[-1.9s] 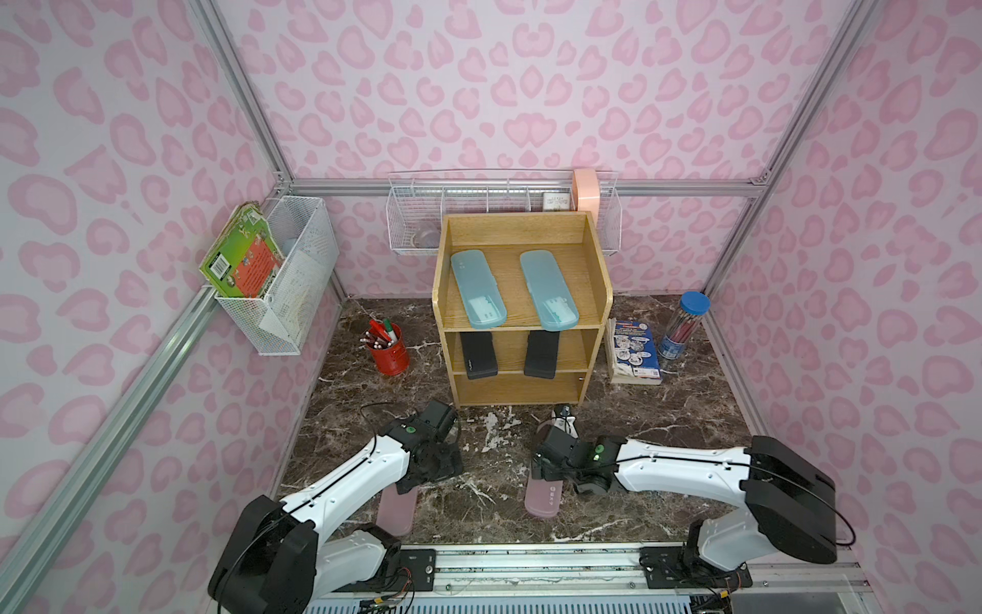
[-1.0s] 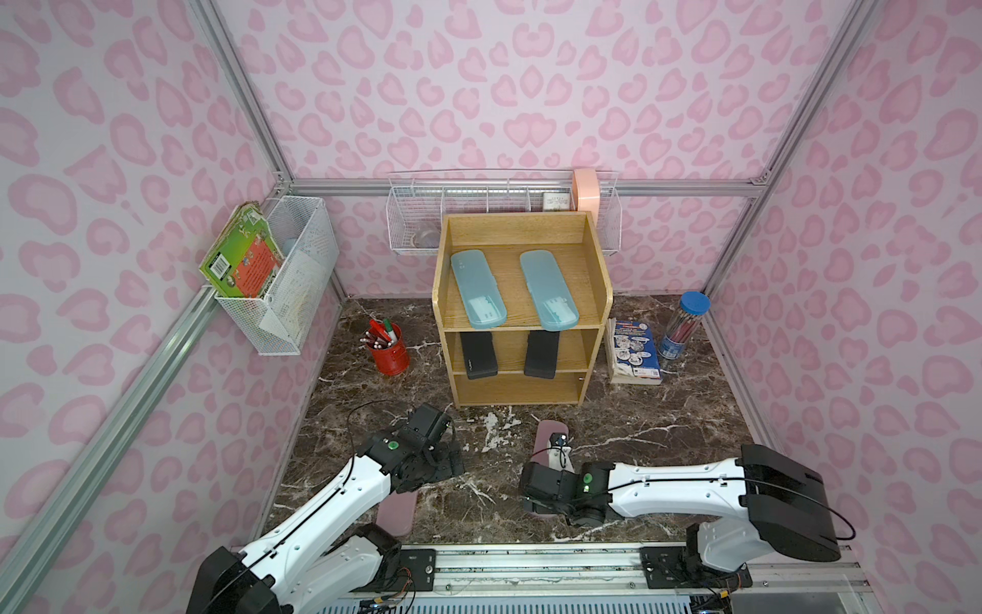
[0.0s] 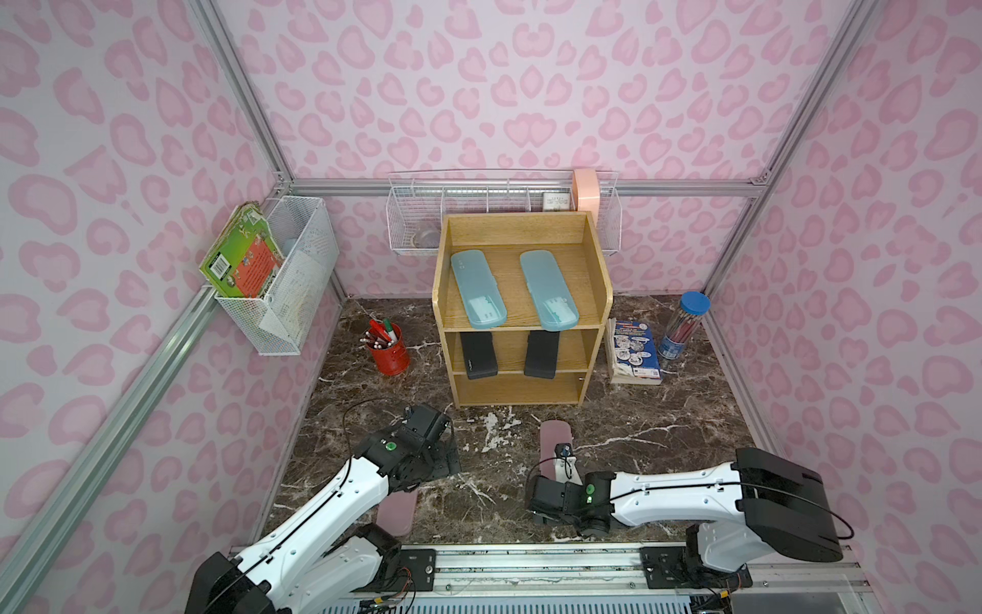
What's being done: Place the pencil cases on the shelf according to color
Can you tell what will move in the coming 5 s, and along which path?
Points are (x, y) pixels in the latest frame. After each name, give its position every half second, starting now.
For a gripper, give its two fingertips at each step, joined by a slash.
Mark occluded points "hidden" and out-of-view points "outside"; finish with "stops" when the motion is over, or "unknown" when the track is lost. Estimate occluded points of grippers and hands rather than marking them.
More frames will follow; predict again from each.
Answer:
pink pencil case: (555, 467) (557, 461) (556, 437) (551, 399) stops
pink pencil case: (402, 488) (402, 488) (402, 488) (402, 488) (402, 488) (402, 488) (402, 488) (402, 488) (404, 487) (457, 470) (457, 470)
left gripper: (425, 465)/(457, 470) (425, 465)/(457, 469) (423, 463)/(455, 468) (419, 462)/(451, 467) (405, 464)/(437, 468) (391, 465)/(428, 471) (398, 462)/(439, 468) (396, 461)/(438, 467) (393, 464)/(436, 472) (440, 447)/(477, 453) (439, 479)/(476, 484)
right gripper: (534, 514)/(569, 508) (536, 511)/(574, 507) (537, 490)/(575, 486) (535, 437)/(565, 428) (531, 439)/(562, 430) (531, 459)/(560, 447) (537, 448)/(563, 437) (547, 476)/(554, 455) (549, 484)/(552, 461) (548, 484)/(551, 461) (532, 489)/(534, 464)

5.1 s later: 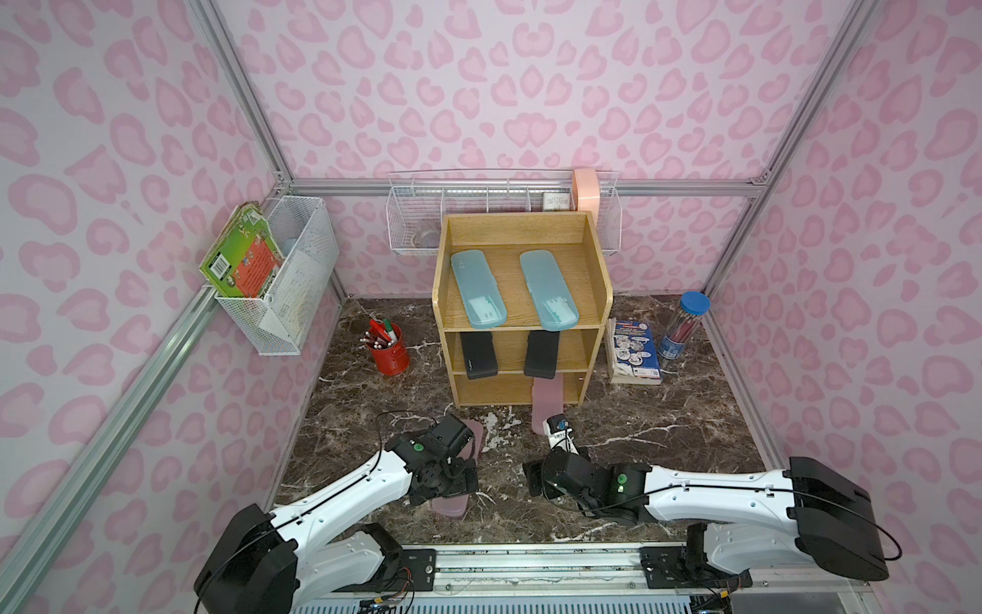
pink pencil case: (457, 470) (481, 465) (486, 462) (483, 461) (483, 453) (482, 435) (481, 418) (481, 407) stops
left gripper: (439, 485)/(476, 490) (459, 481)/(496, 483) (436, 473)/(466, 480) (404, 476)/(435, 485) (405, 473)/(436, 482) (405, 467)/(436, 476) (405, 460)/(436, 469) (406, 454)/(437, 463) (409, 445)/(440, 454) (409, 430)/(439, 439) (400, 422)/(431, 429)
right gripper: (529, 490)/(531, 465) (528, 492)/(532, 468) (500, 505)/(514, 484) (472, 508)/(503, 496) (469, 495)/(502, 484) (468, 473)/(500, 463) (467, 452)/(498, 442) (472, 449)/(501, 438) (482, 459)/(508, 445) (504, 452)/(529, 440) (533, 450)/(559, 437)

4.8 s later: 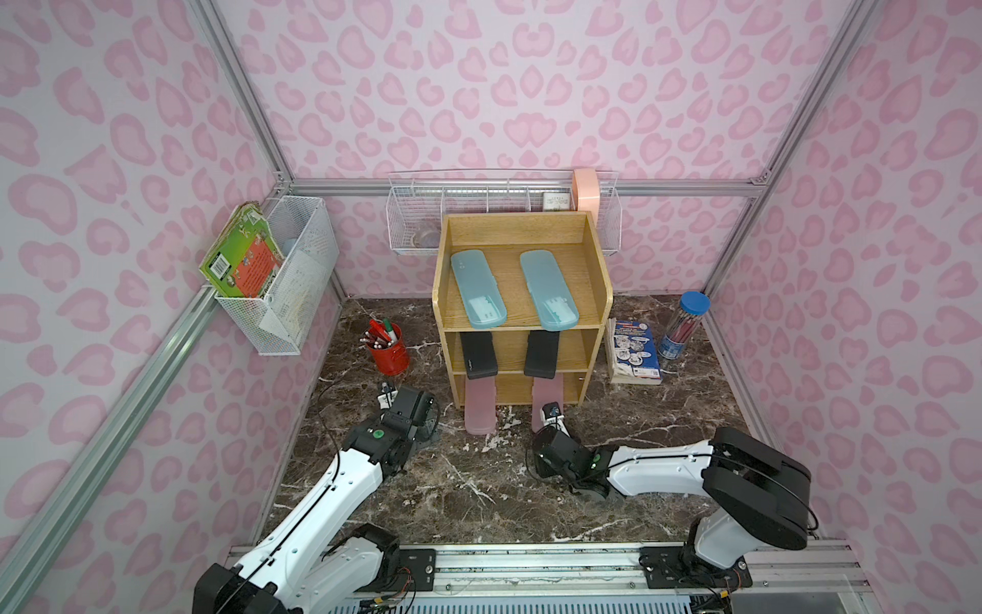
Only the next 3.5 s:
left gripper: (405, 424)/(436, 431) (393, 419)/(425, 425) (341, 433)/(373, 425) (351, 425)/(385, 419) (369, 408)/(415, 402) (378, 397)/(432, 391) stops
right gripper: (532, 453)/(558, 441) (534, 447)/(560, 433) (614, 428)/(649, 419) (655, 416)/(692, 410) (655, 404)/(706, 403) (655, 396)/(715, 399) stops

